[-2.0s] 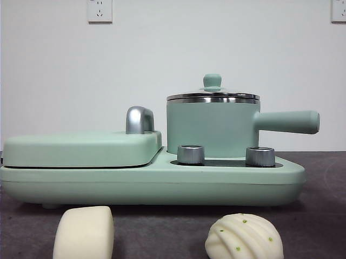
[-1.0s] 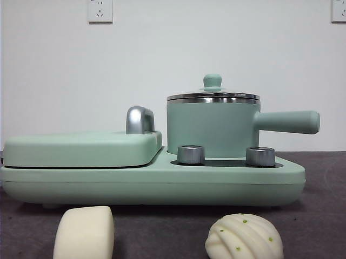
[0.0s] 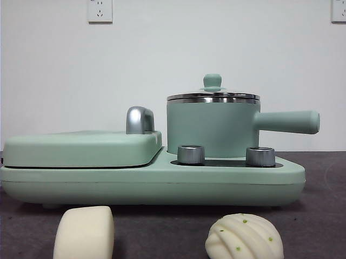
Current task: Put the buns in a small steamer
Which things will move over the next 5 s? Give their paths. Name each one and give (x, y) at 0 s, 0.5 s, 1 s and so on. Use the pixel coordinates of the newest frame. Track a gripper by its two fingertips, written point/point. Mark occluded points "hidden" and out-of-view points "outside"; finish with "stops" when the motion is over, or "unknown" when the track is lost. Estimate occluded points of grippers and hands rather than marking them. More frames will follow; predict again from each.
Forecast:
glass pot lid with green knob: (213, 91) (213, 91) (213, 91) (213, 91) (213, 91) (213, 91) (212, 89) (196, 69) (144, 10) (109, 9) hidden
left gripper: outside (57, 1)/(85, 0) (101, 20)/(131, 1) (158, 51)/(189, 27) (192, 82)/(226, 65) (200, 89)/(226, 81) (205, 85)/(222, 81) (201, 73)/(218, 69) outside outside outside
right gripper: outside outside outside outside outside outside outside outside (203, 0)/(262, 42) (113, 55)/(190, 107) (41, 171)/(143, 188)

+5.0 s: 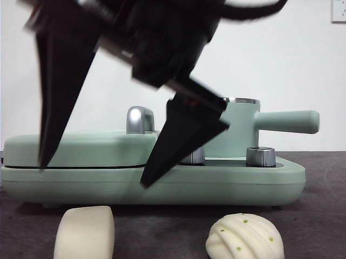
glass pot lid with green knob: hidden (99, 12) (99, 12) (99, 12) (98, 12) (94, 13) (91, 14) stops
plain white rectangular bun: (84, 237) (84, 237) (83, 237) (79, 207) (135, 85) (181, 69) hidden hidden hidden hidden hidden
right gripper: (42, 168)/(144, 186) (36, 225)/(128, 223) (56, 237)/(111, 234) (59, 192)/(106, 192) (117, 77)/(149, 80) (170, 63)/(191, 66) (187, 94)/(204, 96) (187, 113)/(206, 115) (180, 111)/(215, 116) (185, 72)/(221, 82) (203, 13)/(242, 29)

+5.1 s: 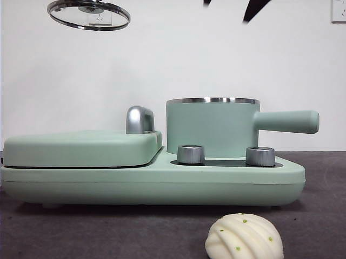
swirled bun with green specks: (244, 240) (244, 240) (244, 240) (244, 240) (244, 240) (244, 240) (224, 170) (215, 96) (220, 74) hidden hidden
right gripper: (206, 5)/(245, 22) (248, 3)/(298, 14) (195, 131)/(259, 136) (219, 205)/(277, 188) (217, 241)/(275, 221) (229, 250)/(267, 235) (212, 170)/(246, 160) (205, 92)/(233, 87) (213, 71)/(233, 69) (220, 100)/(235, 98) (219, 117)/(236, 116)

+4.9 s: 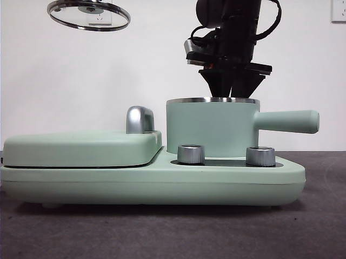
glass pot lid with green knob: (89, 15) (89, 15) (89, 15) (89, 15) (89, 15) (104, 11) (132, 9) (162, 18) (190, 40) (206, 68) (210, 81)
left gripper: outside outside outside outside outside outside outside outside (185, 31)/(202, 23) (200, 59)/(218, 53) (203, 73)/(220, 68)
right gripper: (220, 117)/(235, 116) (215, 117)/(242, 116) (211, 115)/(240, 116) (204, 99)/(239, 101) (218, 31)/(257, 42) outside outside outside outside outside outside

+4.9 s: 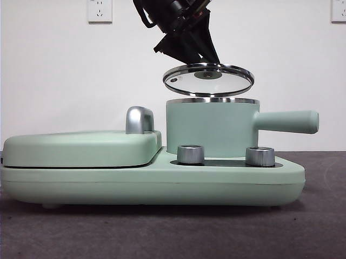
glass pot lid with green knob: (209, 79) (212, 85) (215, 90) stops
left gripper: (202, 71)/(220, 65) (205, 80)/(222, 75) (207, 87)/(224, 83) (205, 88)/(228, 82) outside outside outside outside outside outside outside

